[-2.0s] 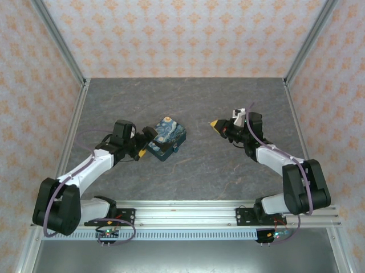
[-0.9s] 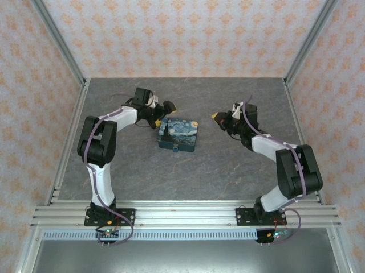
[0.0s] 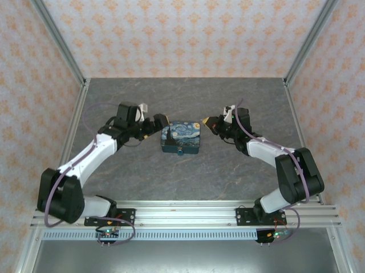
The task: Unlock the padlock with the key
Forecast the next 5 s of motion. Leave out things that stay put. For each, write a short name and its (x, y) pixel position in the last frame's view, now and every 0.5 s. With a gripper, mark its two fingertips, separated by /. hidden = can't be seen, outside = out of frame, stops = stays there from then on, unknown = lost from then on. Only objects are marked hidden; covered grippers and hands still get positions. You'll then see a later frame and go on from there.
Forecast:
small silver key: (202, 120) (196, 121) (194, 122) (194, 123) (193, 124) stops
robot's left gripper: (153, 131)/(168, 123) (159, 157)/(173, 155) (173, 154)/(183, 154) (176, 155)/(184, 156) (178, 151)/(187, 153) (184, 150)/(192, 151) (185, 148)/(194, 149) stops
robot's right gripper: (205, 122)/(205, 122) (198, 123)/(198, 123) (198, 123)/(198, 123) (197, 123)/(197, 123) (195, 126)/(195, 126) stops

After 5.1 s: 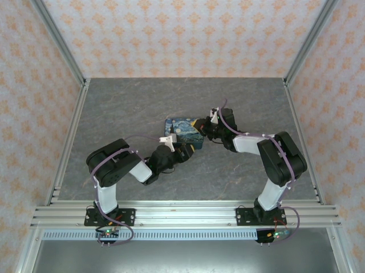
small silver key: (190, 123) (190, 123) (190, 124) (189, 124) (188, 125) (188, 125) (188, 125) (188, 125) (191, 127) (198, 140) (201, 149)
robot's left gripper: (187, 149)/(193, 147) (191, 150)/(196, 148) (189, 147)/(194, 145) (184, 145)/(189, 143) (186, 147)/(191, 145) (184, 145)/(188, 143) stops
robot's right gripper: (193, 125)/(193, 125) (193, 125)/(193, 125) (192, 125)/(192, 125) (191, 126)/(191, 126) (191, 126)/(191, 126) (191, 126)/(191, 126) (190, 126)/(190, 126) (190, 126)/(190, 126) (192, 128)/(192, 128) (199, 139)/(199, 139) (204, 153)/(204, 153)

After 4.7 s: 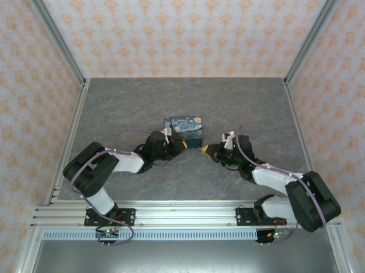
Starry Night tin box: (184, 133) (184, 130) (184, 129) (184, 129) (184, 128) (183, 128) (183, 128) (182, 127) stops
small silver key: (201, 148) (201, 149) (200, 149) (192, 147) (192, 144) (191, 144) (191, 143) (190, 142) (190, 141) stops
robot's left gripper: (185, 146)/(186, 146) (188, 143)/(188, 142) (188, 142)/(188, 141) (188, 142)/(188, 141) (188, 142)/(188, 141) (188, 141)/(188, 141) (187, 141)/(188, 141) (188, 139)/(188, 139) stops
robot's right gripper: (204, 149)/(204, 149) (204, 151)/(204, 151) (203, 151)/(203, 151) (196, 149)/(196, 149) (194, 145)/(194, 145) (194, 144)/(194, 144) (193, 144)/(193, 144) (193, 143)/(193, 143) (193, 142)/(193, 142) (193, 141)/(193, 141) (191, 139)/(191, 139)

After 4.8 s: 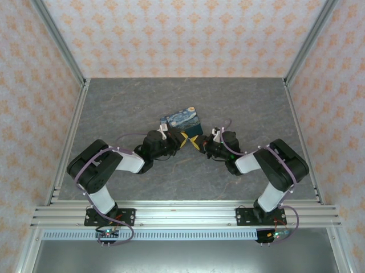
Starry Night tin box: (181, 125) (180, 125) (180, 125) (181, 127) (182, 128) (185, 130) stops
small silver key: (190, 139) (188, 138) (187, 138) (189, 141) (191, 145) (191, 147) (190, 147) (189, 147) hidden hidden hidden
robot's left gripper: (187, 138)/(187, 137) (187, 137)/(187, 137) (185, 138)/(185, 138) (185, 142)/(185, 142) (185, 143)/(186, 143) (188, 144)/(189, 144) stops
robot's right gripper: (192, 140)/(192, 140) (190, 138)/(190, 138) (189, 138)/(189, 139) (192, 136)/(195, 144) (199, 141)/(206, 146) (198, 151)/(206, 150) (192, 151)/(200, 148) (190, 151)/(197, 147) (190, 149)/(195, 146) (192, 148)/(193, 148) (192, 150)/(204, 145)

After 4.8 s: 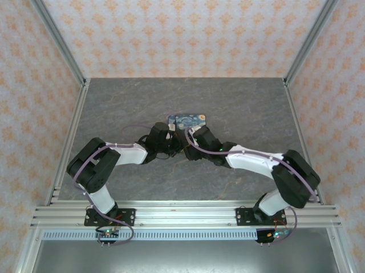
Starry Night tin box: (186, 130) (186, 132) (186, 134) (185, 131) (184, 129) (184, 127) (184, 126) (184, 126) (182, 126) stops
small blue padlock: hidden hidden (188, 151) (187, 148) (187, 146) (187, 144) stops
robot's left gripper: (189, 144)/(190, 144) (187, 149)/(187, 148) (180, 155)/(188, 150) (166, 143)/(180, 135) (156, 142)/(172, 134) (154, 142)/(170, 134) (154, 144)/(170, 136) (155, 145)/(171, 137) (156, 145)/(172, 138) (157, 145)/(173, 137) (154, 136)/(172, 130)
robot's right gripper: (188, 150)/(198, 145) (197, 149)/(210, 147) (197, 146)/(208, 150) (188, 146)/(199, 151) (186, 131)/(196, 137) (192, 140)/(201, 145) (194, 146)/(200, 148) (189, 146)/(195, 147) (186, 145)/(192, 146) (186, 145)/(189, 145) (187, 146)/(187, 146)

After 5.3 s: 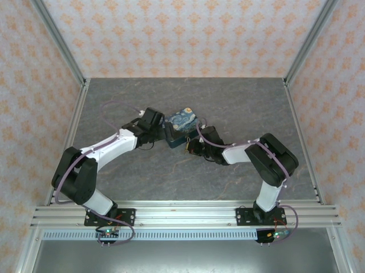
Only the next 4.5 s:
small blue padlock: (189, 142) (190, 143) (191, 142) (191, 141) (192, 140) (193, 137) (194, 133) (195, 129) (206, 139) hidden
small silver key: (187, 151) (189, 151) (188, 150) (187, 149) (187, 149) (188, 147) (189, 143) (191, 138) (203, 148) hidden
robot's left gripper: (150, 135)/(169, 130) (150, 136)/(170, 133) (151, 136)/(171, 133) (153, 136)/(172, 132) (154, 136)/(173, 132) (155, 136)/(174, 132) (156, 136)/(174, 132) (156, 136)/(174, 132) (154, 139)/(174, 136) (150, 135)/(170, 132)
robot's right gripper: (189, 146)/(189, 146) (191, 147)/(191, 147) (190, 146)/(190, 146) (189, 145)/(189, 145) (191, 143)/(191, 143) (192, 141)/(192, 141) (192, 136)/(192, 136) (195, 131)/(195, 131) (206, 143)/(206, 143) (230, 154)/(232, 156)

